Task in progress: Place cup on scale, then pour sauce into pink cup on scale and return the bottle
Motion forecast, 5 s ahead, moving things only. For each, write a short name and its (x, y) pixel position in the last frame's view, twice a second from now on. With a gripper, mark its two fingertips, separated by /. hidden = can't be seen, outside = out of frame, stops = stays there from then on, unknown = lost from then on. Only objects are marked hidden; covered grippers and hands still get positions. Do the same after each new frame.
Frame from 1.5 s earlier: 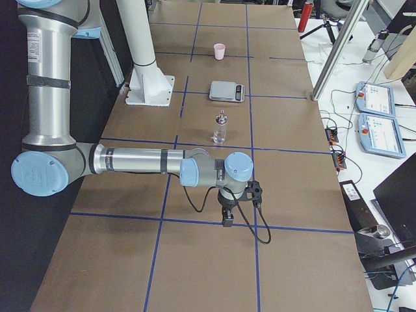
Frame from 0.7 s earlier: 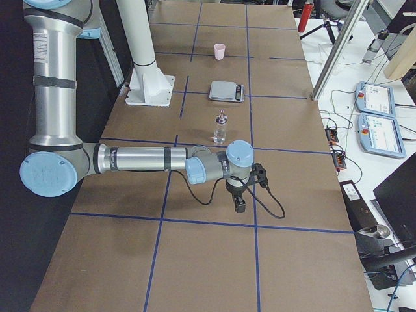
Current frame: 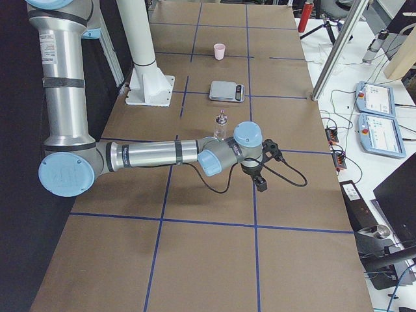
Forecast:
pink cup: (220, 51) (220, 51) (220, 51) (220, 51) (220, 51) (219, 51) (219, 51) (219, 52) (220, 55) (222, 62) (225, 70)
robot's left gripper: outside outside (244, 8)/(237, 12) (231, 30)/(230, 33) (227, 38)/(226, 41) (223, 42)/(223, 45) (220, 45)/(219, 48) (219, 47)/(219, 47) (221, 50)/(221, 50) (227, 57)/(227, 57) (231, 67)/(231, 67)
robot's right gripper: (248, 171)/(260, 189) (251, 167)/(262, 184) (254, 164)/(264, 182) stops

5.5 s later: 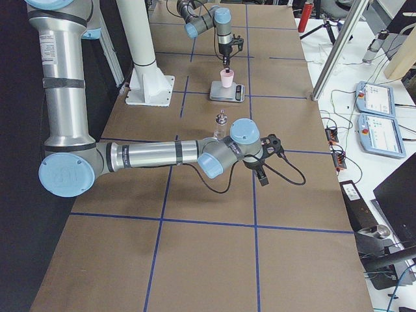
robot's left gripper: (228, 73)/(228, 73) (225, 75)/(225, 75) (225, 70)/(224, 76) (232, 44)/(226, 52) (249, 4)/(244, 12) outside outside outside stops
robot's right gripper: (254, 164)/(263, 182) (254, 164)/(263, 182) (254, 164)/(263, 182) (253, 160)/(262, 178) (246, 129)/(252, 147) (234, 95)/(237, 112) (219, 78)/(218, 93) (206, 89)/(205, 103) (205, 97)/(204, 111) (208, 116)/(207, 130) (210, 124)/(209, 138)

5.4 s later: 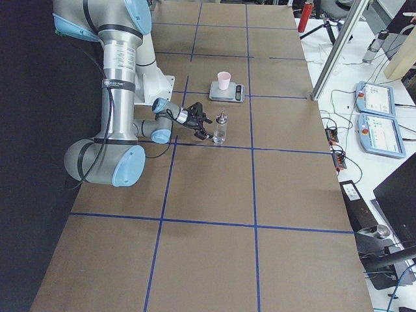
clear glass sauce bottle: (220, 129) (220, 129) (221, 129) (222, 128) (224, 124) (227, 117) (231, 108) (233, 101) (235, 95) (236, 89) (235, 88)
robot's right gripper: (212, 124)/(213, 137) (217, 123)/(218, 136) (223, 123)/(224, 136) (226, 125)/(227, 136) (228, 123)/(229, 132) (230, 113)/(232, 121) (235, 105)/(238, 112) (236, 96)/(239, 101) (237, 95)/(241, 99) (240, 92)/(243, 89) (240, 90)/(243, 83)

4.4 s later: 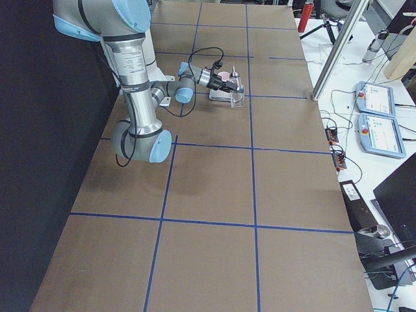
robot's right gripper: (239, 93)/(243, 91) (240, 90)/(244, 83) (238, 90)/(242, 81) (237, 90)/(240, 80) (237, 89)/(240, 79) (237, 89)/(240, 79) (237, 89)/(240, 79) (237, 89)/(240, 79) (237, 89)/(240, 79) (238, 87)/(240, 78) (238, 82)/(241, 80)

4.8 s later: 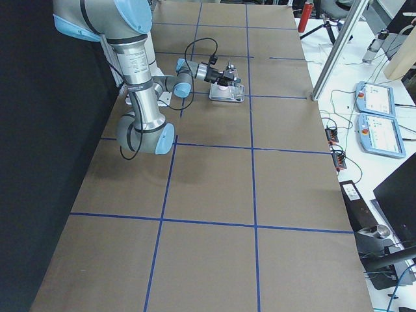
clear glass sauce bottle: (233, 83) (233, 89) (232, 96) (229, 109) (226, 123) (226, 125) (225, 128) stops
robot's right gripper: (237, 86)/(241, 82) (238, 79)/(241, 81) (236, 90)/(238, 96) (234, 108)/(235, 116) (231, 123)/(232, 132) (231, 126)/(232, 135) (230, 127)/(231, 136) (228, 124)/(230, 137) (228, 124)/(229, 137) (221, 123)/(223, 136) (211, 127)/(213, 140)

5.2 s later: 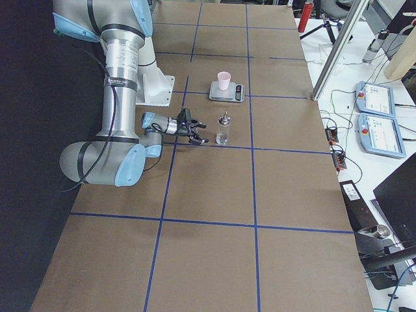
robot's right gripper: (206, 128)/(209, 141) (205, 137)/(209, 150) (223, 153)/(228, 166) (239, 165)/(245, 181) (244, 179)/(250, 197) (236, 189)/(237, 211) (224, 193)/(221, 215) (222, 196)/(219, 217) (224, 192)/(220, 214) stops

